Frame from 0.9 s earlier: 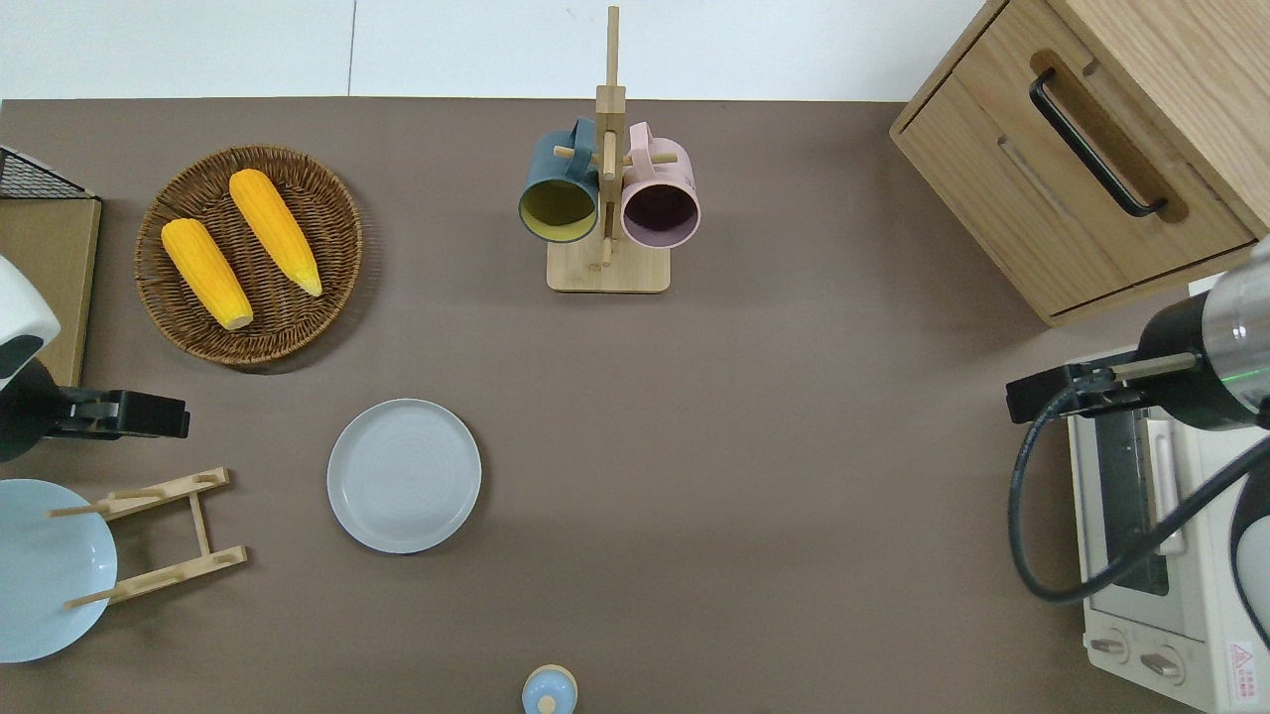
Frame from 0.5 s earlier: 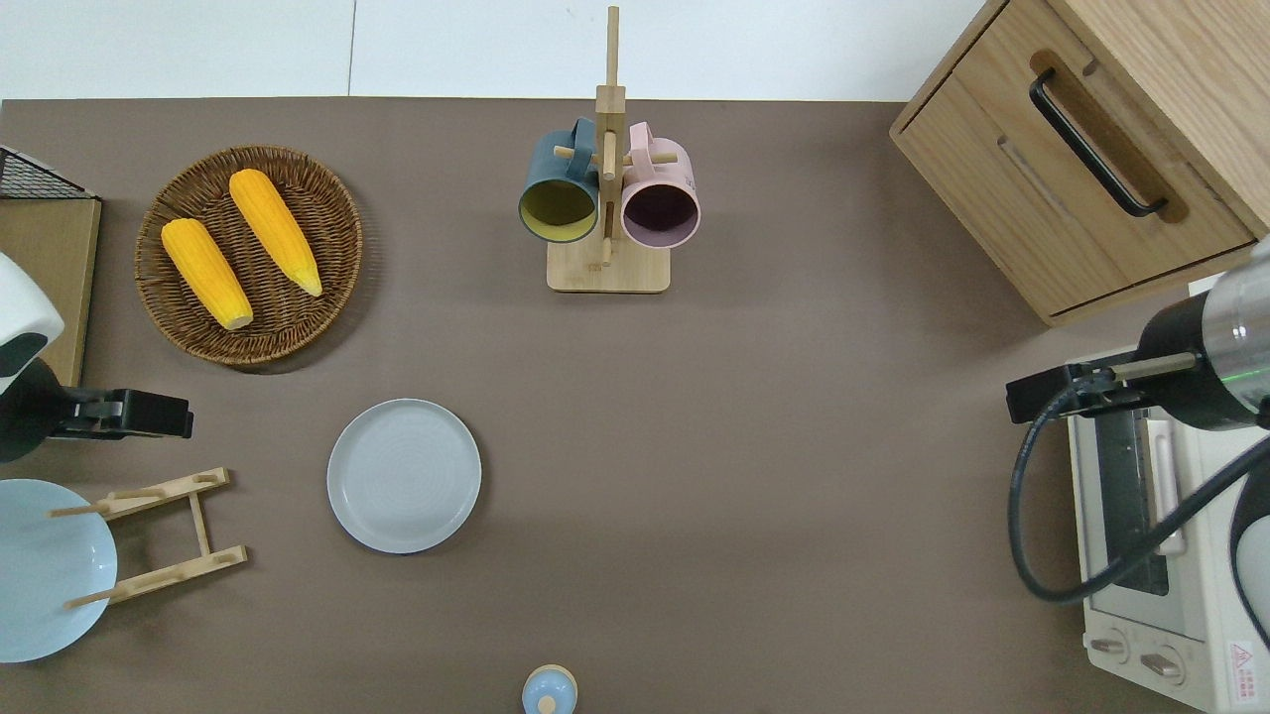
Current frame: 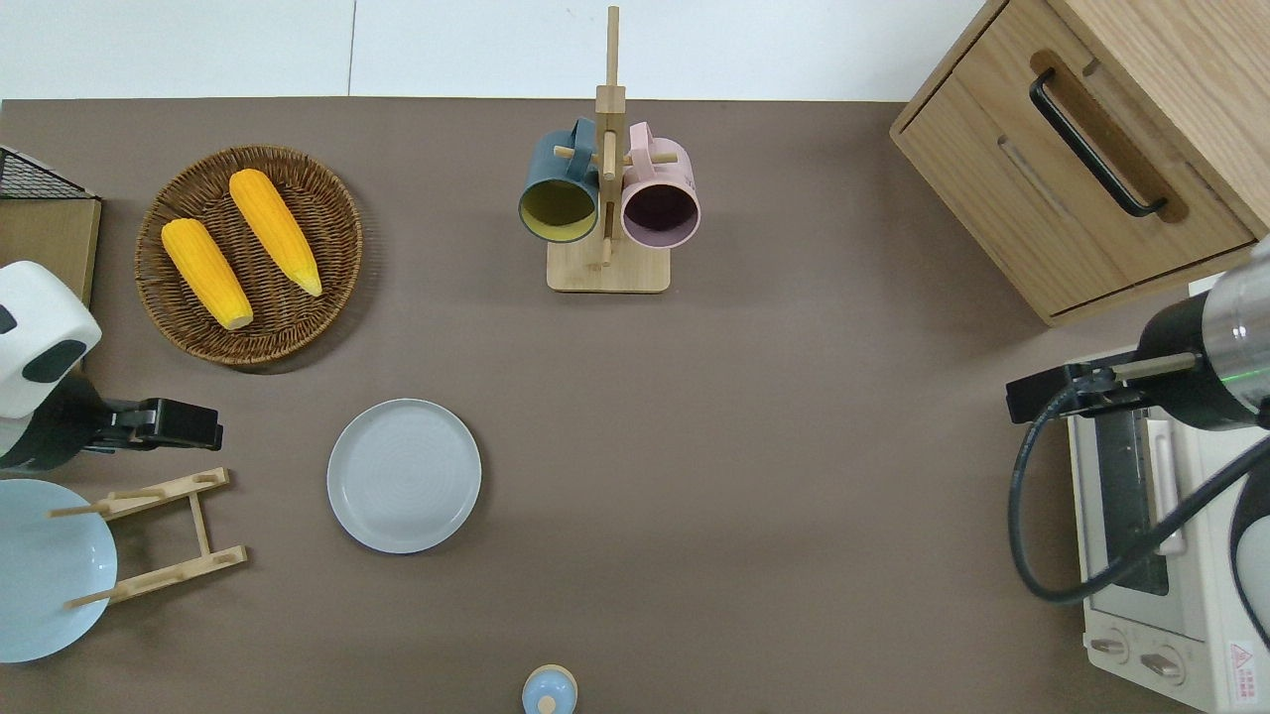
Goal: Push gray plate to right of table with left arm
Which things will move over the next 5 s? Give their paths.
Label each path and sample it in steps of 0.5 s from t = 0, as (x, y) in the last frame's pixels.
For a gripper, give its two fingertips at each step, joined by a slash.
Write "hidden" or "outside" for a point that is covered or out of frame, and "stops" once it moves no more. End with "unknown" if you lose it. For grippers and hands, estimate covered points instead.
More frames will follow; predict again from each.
gray plate: (405, 476) (405, 476) (405, 476) (405, 476) (405, 476) (405, 476) (407, 477) (426, 486) (491, 487) (596, 482) (704, 484)
robot's left gripper: (215, 438)/(115, 442) (268, 439)/(178, 442) (318, 461)/(239, 464) (356, 487)/(283, 489) (370, 501)/(300, 502) (373, 500)/(304, 501) (353, 498)/(322, 499) (344, 494)/(338, 495) (419, 494)/(417, 494) (513, 488)/(511, 488) (633, 497)/(630, 497)

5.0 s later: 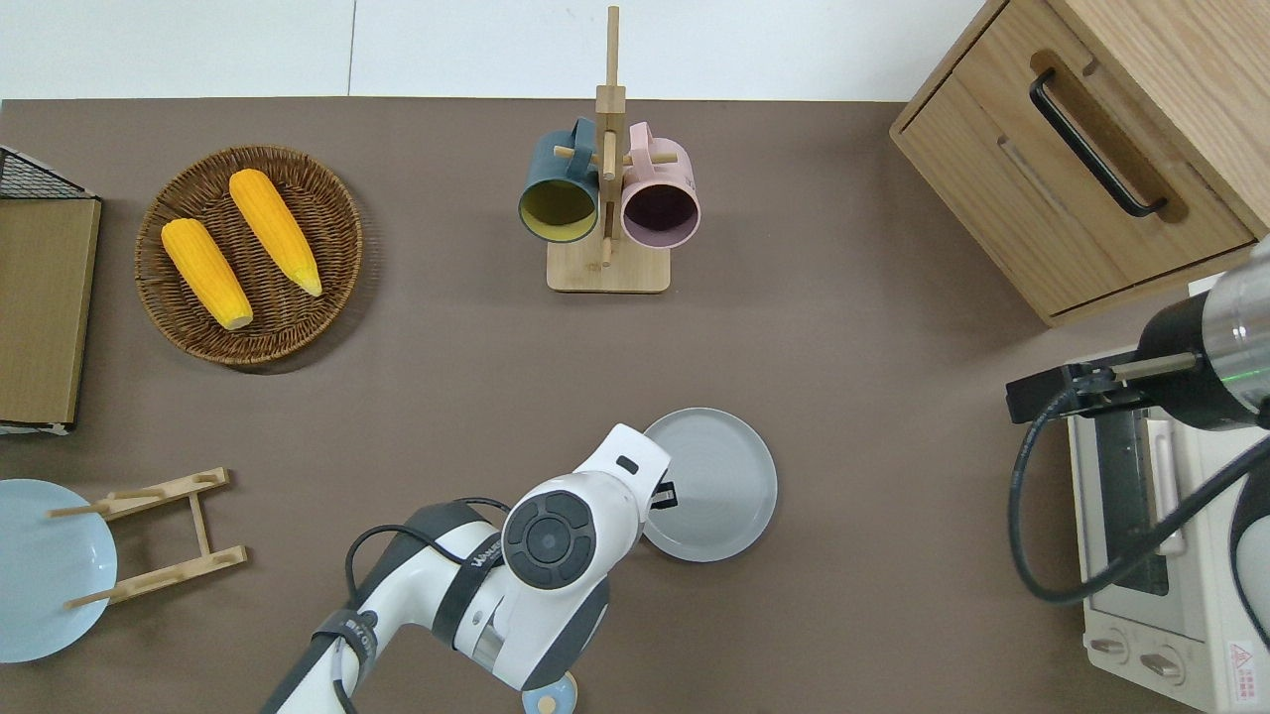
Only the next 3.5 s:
gray plate: (704, 484) (755, 476) (800, 478) stops
robot's left gripper: (633, 497)/(630, 497) (683, 490)/(680, 490) (729, 495)/(726, 495) (756, 490)/(728, 496) (754, 472)/(693, 488) (661, 433)/(593, 446) (492, 418)/(411, 427) (324, 421)/(237, 424)

